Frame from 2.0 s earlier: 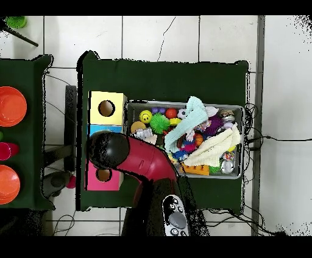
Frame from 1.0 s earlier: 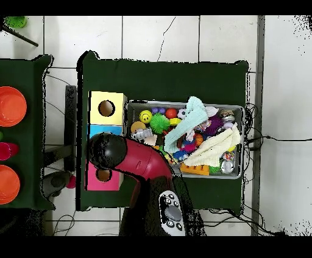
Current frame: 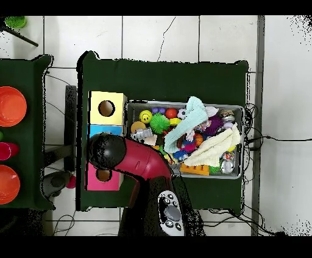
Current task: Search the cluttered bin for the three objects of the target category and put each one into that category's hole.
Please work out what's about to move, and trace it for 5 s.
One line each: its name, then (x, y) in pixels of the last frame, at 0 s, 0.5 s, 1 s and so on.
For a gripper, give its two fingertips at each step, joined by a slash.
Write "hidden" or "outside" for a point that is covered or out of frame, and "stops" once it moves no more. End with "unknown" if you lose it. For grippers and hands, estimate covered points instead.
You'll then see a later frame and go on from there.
gripper: (106, 145)/(106, 145) (105, 146)/(106, 146) (105, 150)/(105, 150) (104, 150)/(105, 150) (104, 150)/(105, 150) (104, 150)/(105, 150) (99, 154)/(109, 153) (98, 157)/(108, 156) (106, 160)/(117, 158) (125, 149)/(135, 147) (147, 141)/(158, 139)

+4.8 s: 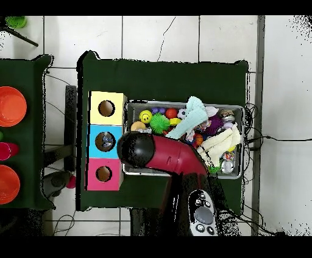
gripper: (137, 145)/(147, 143) (158, 138)/(168, 136) (176, 136)/(187, 135) (197, 134)/(208, 133) (208, 136)/(220, 134) (211, 143)/(222, 140) (212, 147)/(222, 144) (210, 150)/(220, 147) (205, 155)/(214, 152) (201, 159)/(209, 156) (202, 159)/(209, 155)

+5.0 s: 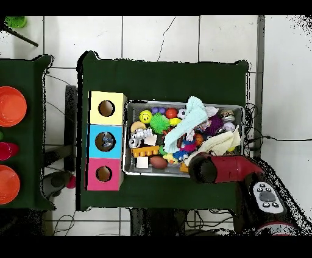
cream towel: (214, 149) (215, 150) (214, 149) (206, 148) (192, 148) (180, 148) (170, 151) (161, 153) (154, 154) (144, 156) (136, 156)
gripper: (202, 159)/(210, 154) (206, 157)/(206, 157) (202, 155)/(202, 155) (190, 150)/(190, 150) (175, 149)/(175, 149) (164, 151)/(164, 151) (156, 156)/(156, 156) (150, 160)/(150, 160) (145, 162)/(145, 162) (138, 164)/(138, 164) (129, 162)/(129, 162)

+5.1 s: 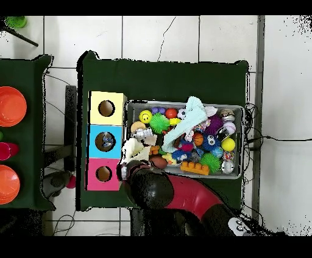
cream towel: (135, 156) (135, 156) (143, 156) (147, 154) stops
gripper: (128, 162)/(128, 162) (130, 164)/(130, 164) (143, 162)/(143, 162) (145, 162)/(154, 159) (146, 162)/(156, 159) (151, 160)/(161, 156) (162, 151)/(171, 146) (179, 142)/(189, 138) (200, 130)/(211, 127) (208, 119)/(219, 116) (213, 116)/(224, 114)

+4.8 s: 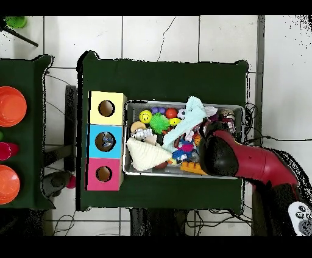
light blue towel: (186, 122) (186, 122) (186, 122) (185, 122) (184, 123) (185, 124) (190, 125) (194, 123) (197, 121) (193, 122) (185, 123)
gripper: (211, 117)/(222, 114) (212, 117)/(223, 115) (201, 118)/(211, 118) (189, 120)/(199, 119) (177, 126)/(186, 125) (180, 135)/(189, 133) (190, 135)/(198, 131) (206, 129)/(206, 129) (212, 125)/(212, 125) (198, 127)/(198, 127) (181, 130)/(181, 130)

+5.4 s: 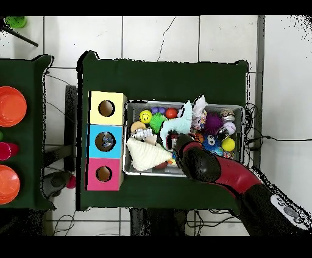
light blue towel: (178, 123) (173, 122) (171, 123) (164, 125) (158, 127) (154, 130) (153, 131) (152, 134) (155, 130) (157, 127) (157, 127)
white patterned cloth: (198, 116) (195, 118) (194, 119) (192, 119) stops
gripper: (174, 131)/(174, 131) (167, 130)/(167, 130) (163, 130)/(163, 130) (156, 132)/(156, 132) (146, 134)/(146, 134) (143, 137)/(143, 137) (141, 137)/(141, 137) (135, 137)/(135, 137) (131, 140)/(142, 138) (136, 141)/(146, 138) (152, 135)/(162, 131)

